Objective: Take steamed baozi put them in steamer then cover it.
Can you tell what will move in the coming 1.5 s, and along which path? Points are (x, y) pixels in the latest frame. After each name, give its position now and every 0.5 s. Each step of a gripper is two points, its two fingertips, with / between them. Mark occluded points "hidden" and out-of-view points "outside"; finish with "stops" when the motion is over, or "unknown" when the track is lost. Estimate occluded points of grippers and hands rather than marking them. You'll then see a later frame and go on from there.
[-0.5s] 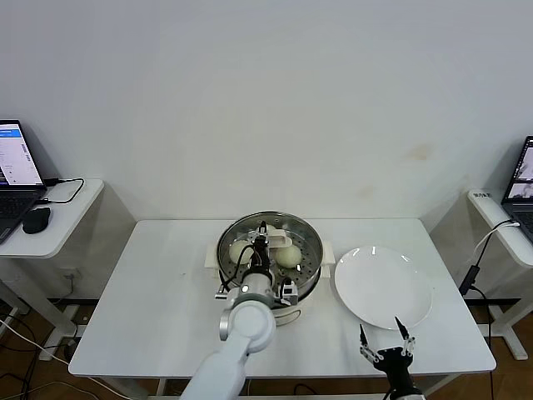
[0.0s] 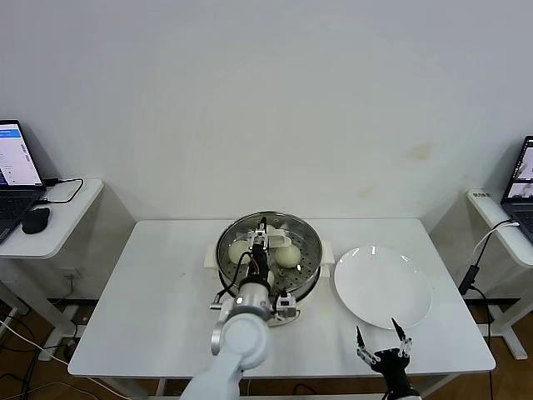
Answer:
robot's left gripper: (264, 218)/(266, 233) (243, 229)/(259, 253) (191, 284)/(229, 298) (159, 331)/(198, 333)
robot's right gripper: (391, 319)/(358, 326) (392, 321)/(358, 328) (390, 325)/(357, 334) (384, 335)/(351, 345)

